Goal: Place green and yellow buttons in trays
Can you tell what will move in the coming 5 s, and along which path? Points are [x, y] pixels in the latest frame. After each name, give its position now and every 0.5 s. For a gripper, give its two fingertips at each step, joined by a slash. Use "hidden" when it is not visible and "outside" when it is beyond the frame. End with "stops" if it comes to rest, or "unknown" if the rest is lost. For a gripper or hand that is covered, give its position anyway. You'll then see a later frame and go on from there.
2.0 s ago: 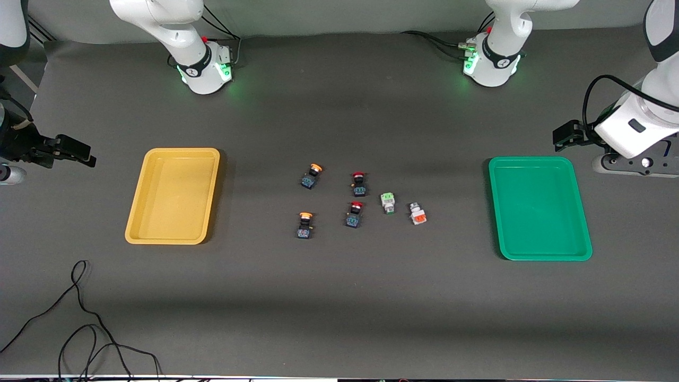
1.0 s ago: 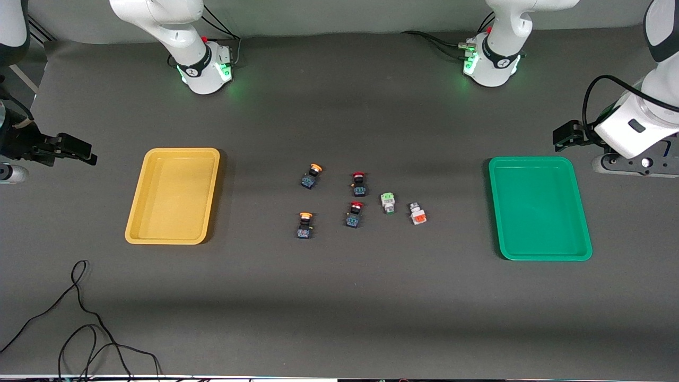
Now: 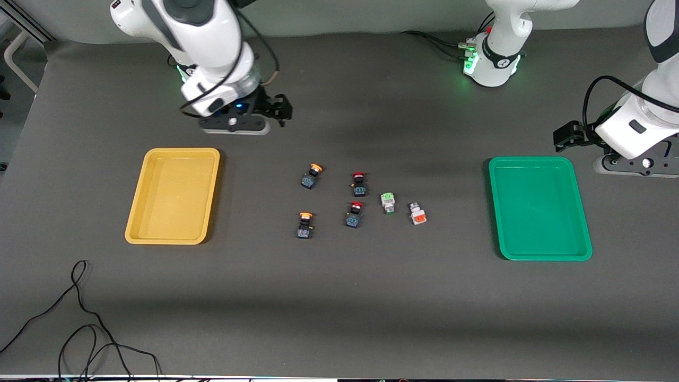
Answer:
yellow-capped black button: [311, 176] [311, 176] [311, 176] [311, 176] [311, 176] [311, 173] [289, 164] [185, 182] [135, 196] [157, 205] [160, 209]
white and orange button: [417, 213] [417, 213] [417, 213] [417, 213] hidden hidden [441, 215] [524, 211] [559, 217] [557, 214] [555, 213]
robot's left gripper: [559, 148]/[603, 150] [531, 155]/[571, 155] [447, 196]/[480, 193] [417, 217]/[445, 213] [401, 216]/[428, 211] [410, 217]/[424, 214] [441, 212]/[455, 208] [528, 211]/[544, 211] [554, 216]/[569, 219] [550, 212]/[563, 215] [542, 207]/[573, 213]
robot's right gripper: [245, 122]/[282, 124] [256, 127]/[290, 135] [274, 154]/[300, 164] [291, 173]/[316, 182] [298, 179]/[318, 185] [304, 182]/[314, 185] [280, 168]/[293, 170] [169, 192]/[184, 191] [129, 206]/[142, 204] [153, 212]/[164, 210] [144, 218]/[167, 213]

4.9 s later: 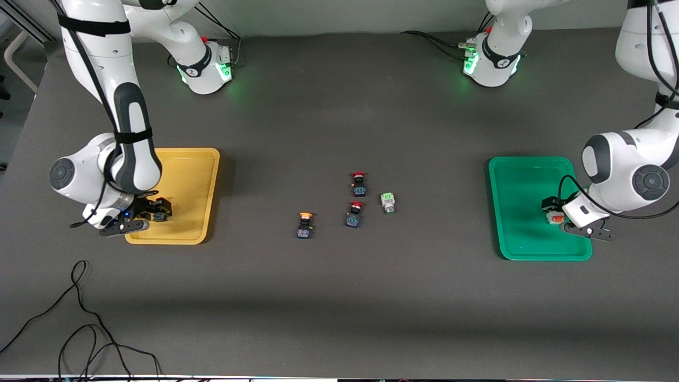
yellow-capped black button: [304, 224] [304, 224] [304, 224] [304, 224] [304, 224] [307, 225] [307, 224] [282, 213] [196, 209] [181, 210] [190, 208]
white and green button: [387, 202] [387, 202] [387, 202] hidden hidden hidden [478, 209] [530, 214] [527, 212] [523, 209] [522, 208]
robot's left gripper: [546, 210]/[573, 215] [490, 204]/[520, 205] [413, 204]/[440, 199] [375, 205]/[399, 198] [377, 204]/[392, 200] [402, 211]/[413, 207] [480, 209]/[495, 207] [530, 213]/[544, 213] [523, 210]/[536, 210] [515, 207]/[532, 208] [546, 189]/[582, 189]
robot's right gripper: [150, 217]/[169, 214] [135, 217]/[166, 212] [199, 208]/[232, 208] [275, 215]/[306, 218] [279, 239]/[308, 240] [291, 238]/[316, 238] [298, 236]/[310, 236] [281, 225]/[293, 225] [196, 223]/[209, 220] [172, 220]/[184, 217] [185, 216]/[196, 213]

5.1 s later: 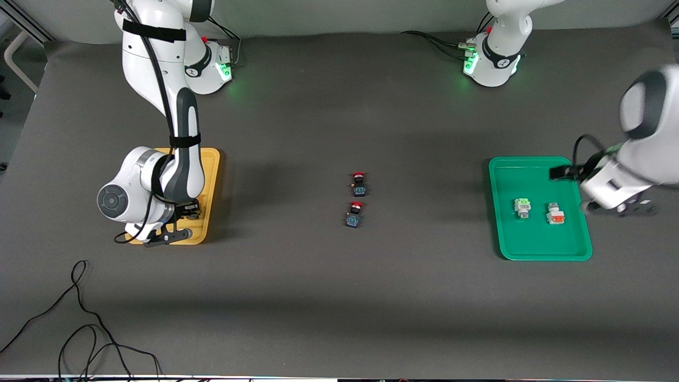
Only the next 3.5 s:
robot's left gripper: [554, 177]/[593, 177] [576, 143]/[623, 144] [568, 135]/[616, 137] stops
robot's right gripper: [182, 216]/[197, 212] [173, 214]/[201, 208] [160, 196]/[192, 189] [130, 184]/[168, 178] [92, 169]/[130, 164] [63, 159]/[101, 155] [58, 153]/[96, 150] [51, 155]/[90, 153]

